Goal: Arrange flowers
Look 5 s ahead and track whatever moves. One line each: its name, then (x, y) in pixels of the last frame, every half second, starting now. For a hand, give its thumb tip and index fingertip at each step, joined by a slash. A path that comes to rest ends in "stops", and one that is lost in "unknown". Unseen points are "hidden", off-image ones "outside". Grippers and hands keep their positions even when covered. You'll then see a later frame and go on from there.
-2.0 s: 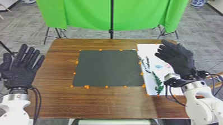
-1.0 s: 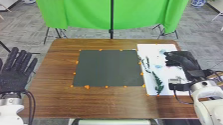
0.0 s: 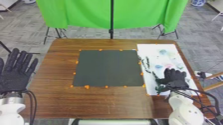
green fern leaf: (158, 83) (157, 83) (157, 81) (149, 78) (124, 76) (99, 75) (91, 75) (89, 75) stops
left hand: (0, 58)/(16, 49) (2, 58)/(18, 49) (3, 58)/(19, 50) (7, 60)/(22, 52) (14, 62)/(29, 55) (22, 64)/(35, 58) (24, 64)/(37, 58) (21, 64)/(35, 57) (14, 64)/(30, 57) (12, 64)/(28, 56) (10, 64)/(26, 56)
right hand: (159, 91)/(156, 80) (155, 93)/(153, 85) (155, 90)/(157, 82) (147, 84)/(148, 76) (122, 81)/(123, 72) (98, 78)/(98, 68) (89, 79)/(90, 69) (91, 70)/(93, 62) (112, 60)/(116, 55) (151, 73)/(151, 68) (191, 85)/(186, 82)

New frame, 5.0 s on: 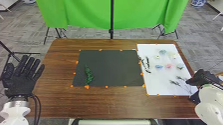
three-branched olive sprig: (182, 84) (183, 84) (177, 76) (142, 62) (117, 64) (109, 71) (106, 75) (104, 77) stops
left hand: (10, 64)/(26, 56) (11, 65)/(26, 57) (11, 66)/(27, 58) (18, 65)/(33, 58) (29, 62)/(44, 55) (36, 58)/(50, 52) (34, 59)/(48, 53) (30, 61)/(44, 55) (25, 63)/(39, 56) (23, 65)/(37, 58) (22, 64)/(36, 58)
right hand: (191, 85)/(186, 82) (186, 87)/(183, 86) (181, 80)/(178, 75) (145, 65)/(143, 61) (119, 67)/(118, 62) (110, 72)/(110, 67) (106, 74)/(105, 68) (108, 78)/(107, 73) (108, 84)/(108, 79) (109, 85)/(108, 81) (122, 78)/(122, 73)

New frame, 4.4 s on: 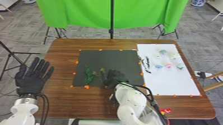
dark green forked sprig: (145, 64) (145, 64) (145, 64) (145, 64) (145, 67) hidden (144, 70) hidden (142, 67) (129, 72) (131, 76)
left hand: (23, 65)/(37, 58) (22, 64)/(36, 58) (21, 64)/(36, 57) (22, 64)/(37, 57) (25, 64)/(39, 58) (27, 65)/(41, 59) (29, 66)/(43, 60) (30, 66)/(45, 61) (30, 66)/(44, 61) (29, 66)/(44, 61) (28, 67)/(43, 61)
right hand: (106, 87)/(106, 82) (119, 79)/(119, 75) (132, 72)/(132, 67) (140, 67)/(140, 63) (141, 70)/(142, 65) (137, 71)/(137, 65) (135, 77)/(135, 71) (139, 76)/(140, 69) (136, 71)/(139, 66) (125, 76)/(125, 69) (128, 83)/(128, 76)

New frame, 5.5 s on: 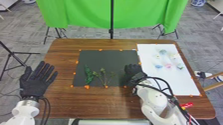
light blue flower: (159, 66) (159, 66) (159, 66) (159, 66) (159, 66) (159, 66) hidden hidden hidden hidden (81, 68)
right hand: (125, 82)/(125, 73) (126, 82)/(125, 74) (126, 83)/(125, 76) (130, 83)/(130, 76) (130, 85)/(131, 79) (129, 87)/(130, 80) (148, 77)/(148, 70) (155, 72)/(155, 65) (150, 72)/(149, 64) (146, 71)/(144, 64) (101, 71)/(98, 65)

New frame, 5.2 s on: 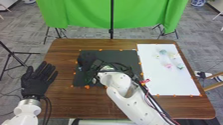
light blue flower: (81, 68) (80, 71) (80, 73) hidden (84, 77) stops
pink flower: (168, 66) (168, 66) (168, 66) (168, 66) (168, 66) (168, 66) hidden hidden (164, 63) (109, 52) (83, 56)
left hand: (30, 67)/(45, 62) (31, 65)/(45, 60) (32, 64)/(47, 59) (33, 64)/(47, 59) (32, 65)/(46, 60) (28, 67)/(43, 62) (28, 68)/(42, 62) (28, 68)/(43, 63) (29, 68)/(44, 63) (32, 68)/(47, 62) (35, 60)/(49, 55)
right hand: (83, 71)/(80, 66) (82, 74)/(78, 69) (81, 77)/(77, 69) (82, 76)/(77, 67) (88, 70)/(82, 62) (133, 58)/(133, 50) (161, 68)/(162, 63) (163, 72)/(165, 67) (160, 70)/(163, 63) (111, 54)/(109, 49) (85, 58)/(81, 52)

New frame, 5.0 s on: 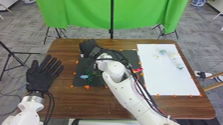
pink flower: (83, 56) (86, 62) hidden hidden (90, 66) stops
pale green flower: (180, 66) (180, 66) (180, 66) (180, 66) (180, 66) hidden (180, 66) hidden hidden (124, 53) hidden
left hand: (35, 60)/(49, 55) (38, 56)/(52, 51) (40, 56)/(54, 50) (37, 57)/(54, 52) (32, 60)/(49, 55) (26, 63)/(42, 56) (24, 65)/(39, 58) (24, 65)/(39, 59) (24, 68)/(39, 61) (25, 68)/(41, 61) (25, 64)/(41, 57)
right hand: (85, 58)/(81, 52) (87, 65)/(84, 59) (88, 67)/(85, 61) (84, 66)/(83, 57) (92, 57)/(95, 47) (148, 55)/(142, 52) (174, 65)/(171, 62) (180, 69)/(176, 67) (169, 67)/(167, 65) (126, 58)/(122, 53) (97, 71)/(93, 65)

